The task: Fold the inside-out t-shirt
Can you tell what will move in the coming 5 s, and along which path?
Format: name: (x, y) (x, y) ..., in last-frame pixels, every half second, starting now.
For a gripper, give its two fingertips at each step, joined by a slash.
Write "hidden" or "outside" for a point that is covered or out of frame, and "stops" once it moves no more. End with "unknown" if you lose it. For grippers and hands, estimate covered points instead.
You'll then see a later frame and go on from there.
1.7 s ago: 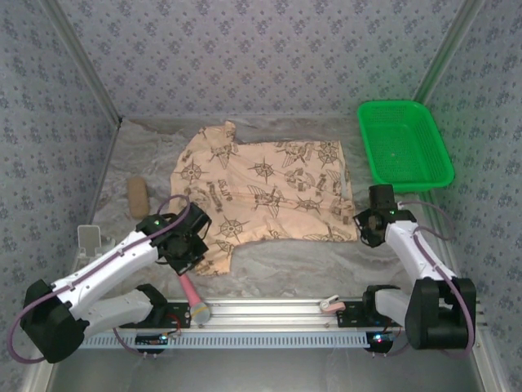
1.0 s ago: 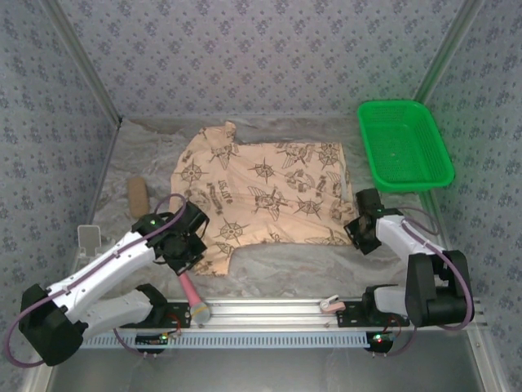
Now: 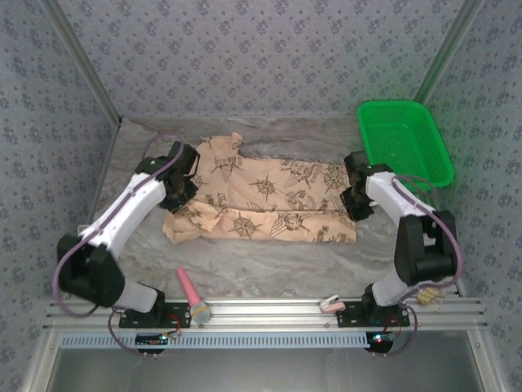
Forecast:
robot's left gripper: (176, 205)/(185, 198) (166, 217)/(187, 200) (172, 243)/(182, 235) (171, 238)/(171, 238) (167, 240)/(175, 236) (168, 241)/(172, 239) (169, 242)/(171, 241) (167, 244)/(173, 240) (167, 245)/(173, 241) (168, 246)/(173, 242) (164, 238)/(174, 231)
robot's right gripper: (351, 213)/(353, 215) (334, 200)/(346, 207) (335, 232)/(347, 239) (350, 235)/(360, 241) (247, 233)/(256, 221) (204, 239)/(207, 226) (208, 225)/(208, 225) (242, 181)/(252, 179) (193, 213)/(201, 198) (210, 178)/(222, 171) (255, 197)/(268, 193)

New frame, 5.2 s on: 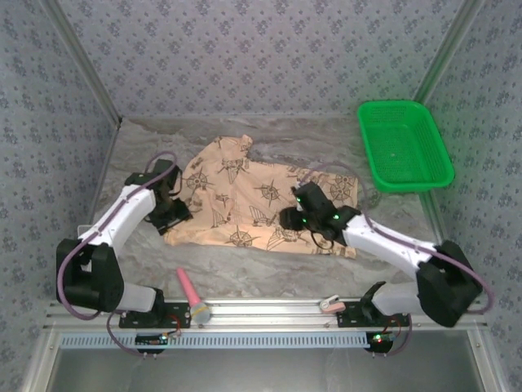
peach printed t-shirt: (260, 205) (260, 206) (259, 207) (259, 207) (259, 207) (258, 219) (257, 226) (257, 226) (258, 226) (259, 224) (256, 221)
robot's left gripper: (171, 230)/(185, 221) (184, 232)/(199, 225) (173, 213)/(192, 205) (192, 150)/(212, 146) (196, 164)/(214, 160) (183, 192)/(203, 188) (188, 155)/(208, 151) (206, 157)/(223, 155) (219, 160)/(226, 160) (219, 160)/(219, 160) (210, 143)/(210, 143)
robot's right gripper: (283, 217)/(296, 215) (324, 251)/(334, 255) (330, 230)/(344, 236) (342, 175)/(357, 180) (315, 194)/(329, 196) (312, 234)/(327, 235) (333, 187)/(349, 189) (342, 186)/(358, 186) (336, 203)/(347, 196) (343, 198)/(343, 197) (339, 187)/(339, 187)

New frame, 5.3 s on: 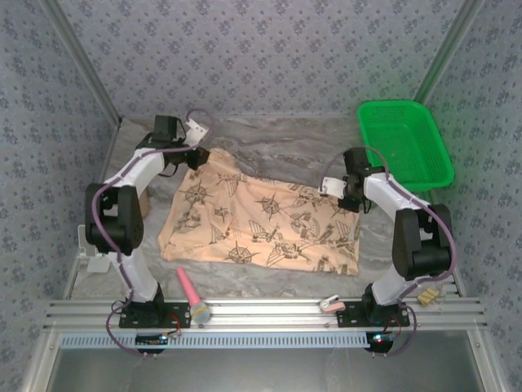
peach printed t-shirt: (256, 223) (258, 228) (259, 231) (259, 231) (259, 231) (259, 231) (259, 231) (259, 231) (258, 238) (258, 238) (257, 231)
robot's left gripper: (208, 155)/(208, 155) (195, 179)/(197, 180) (165, 170)/(193, 164) (171, 202)/(192, 190) (170, 207)/(191, 195) (171, 208)/(191, 195) (170, 209)/(190, 196) (167, 211)/(187, 197) (167, 211)/(186, 197) (172, 212)/(188, 201) (183, 225)/(187, 223)
robot's right gripper: (344, 200)/(344, 200) (341, 212)/(343, 206) (307, 212)/(312, 198) (222, 189)/(227, 175) (213, 193)/(218, 183) (216, 192)/(225, 186) (220, 191)/(220, 191) (216, 209)/(216, 208) (229, 258)/(227, 250) (224, 220)/(227, 212) (272, 217)/(277, 215)

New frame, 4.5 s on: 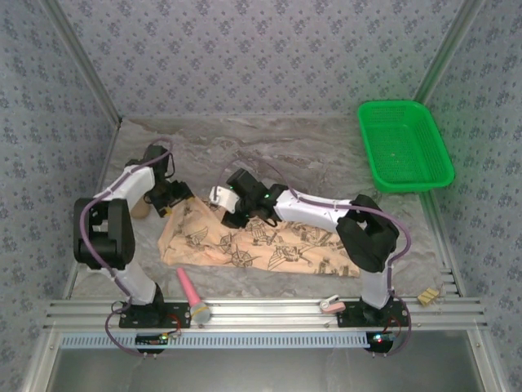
peach printed t-shirt: (258, 238) (257, 231) (255, 225) (254, 221) (255, 220) (256, 205) (264, 187) (276, 184) (286, 189) (286, 189) (286, 196)
pink toy microphone: (193, 297) (193, 297) (193, 297) (193, 297) (193, 297) (201, 296) (211, 295) stops
robot's left gripper: (172, 212)/(189, 201) (183, 225)/(187, 223) (173, 224)/(185, 215) (181, 210)/(200, 207) (182, 226)/(203, 222) (191, 241)/(212, 236) (238, 234)/(258, 231) (273, 227)/(291, 221) (290, 244)/(310, 240) (250, 225)/(268, 229) (268, 260)/(285, 271)
robot's right gripper: (225, 220)/(228, 211) (272, 217)/(278, 216) (278, 188)/(284, 189) (307, 190)/(322, 196) (320, 204)/(332, 214) (310, 163)/(320, 171) (294, 135)/(307, 146) (307, 173)/(323, 184) (319, 160)/(335, 169) (301, 162)/(317, 169) (285, 164)/(301, 169)

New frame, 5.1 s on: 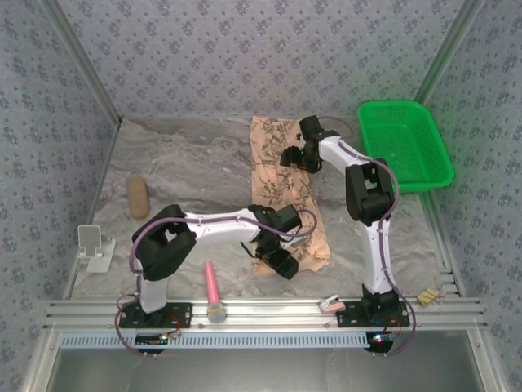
peach printed t-shirt: (285, 198) (295, 198) (296, 198) (295, 198) (295, 198) (293, 198) (285, 208) (281, 236) (280, 242) (281, 234) (281, 234)
robot's left gripper: (273, 264)/(289, 275) (279, 250)/(291, 268) (263, 244)/(264, 269) (262, 249)/(258, 273) (266, 255)/(264, 267) (260, 261)/(260, 264) (250, 258)/(250, 259) (241, 260)/(240, 261) (249, 212)/(249, 212) (247, 183)/(252, 190) (224, 167)/(241, 169)
robot's right gripper: (285, 165)/(301, 170) (300, 168)/(317, 174) (297, 201)/(311, 180) (319, 272)/(315, 244) (320, 270)/(316, 240) (315, 264)/(315, 262) (301, 263)/(301, 262) (300, 268)/(300, 267) (307, 224)/(307, 223) (303, 193)/(311, 186) (314, 178)/(328, 176)

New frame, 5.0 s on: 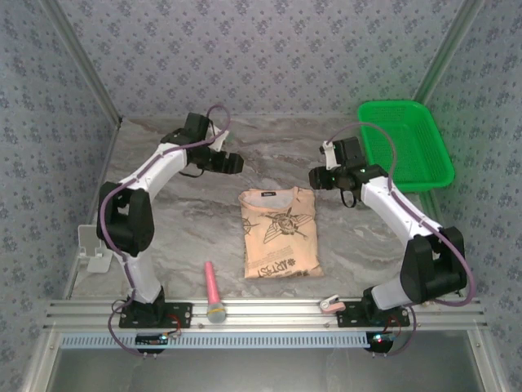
peach printed t-shirt: (281, 234) (281, 234) (281, 234) (281, 234) (280, 235) (278, 231) (274, 191) (266, 173) (263, 214) (266, 217) (271, 226)
robot's left gripper: (224, 167)/(241, 168) (235, 198)/(253, 196) (241, 196)/(257, 194) (242, 196)/(257, 198) (244, 197)/(254, 198) (255, 205)/(255, 205) (245, 158)/(245, 158) (251, 202)/(253, 211) (242, 221)/(249, 250) (249, 241)/(246, 266) (250, 252)/(250, 252)
robot's right gripper: (314, 178)/(328, 176) (307, 198)/(319, 198) (300, 195)/(311, 197) (304, 195)/(316, 196) (296, 201)/(300, 201) (294, 199)/(294, 199) (289, 158)/(289, 158) (291, 192)/(296, 180) (298, 232)/(301, 208) (302, 242)/(299, 220) (302, 240)/(302, 239)

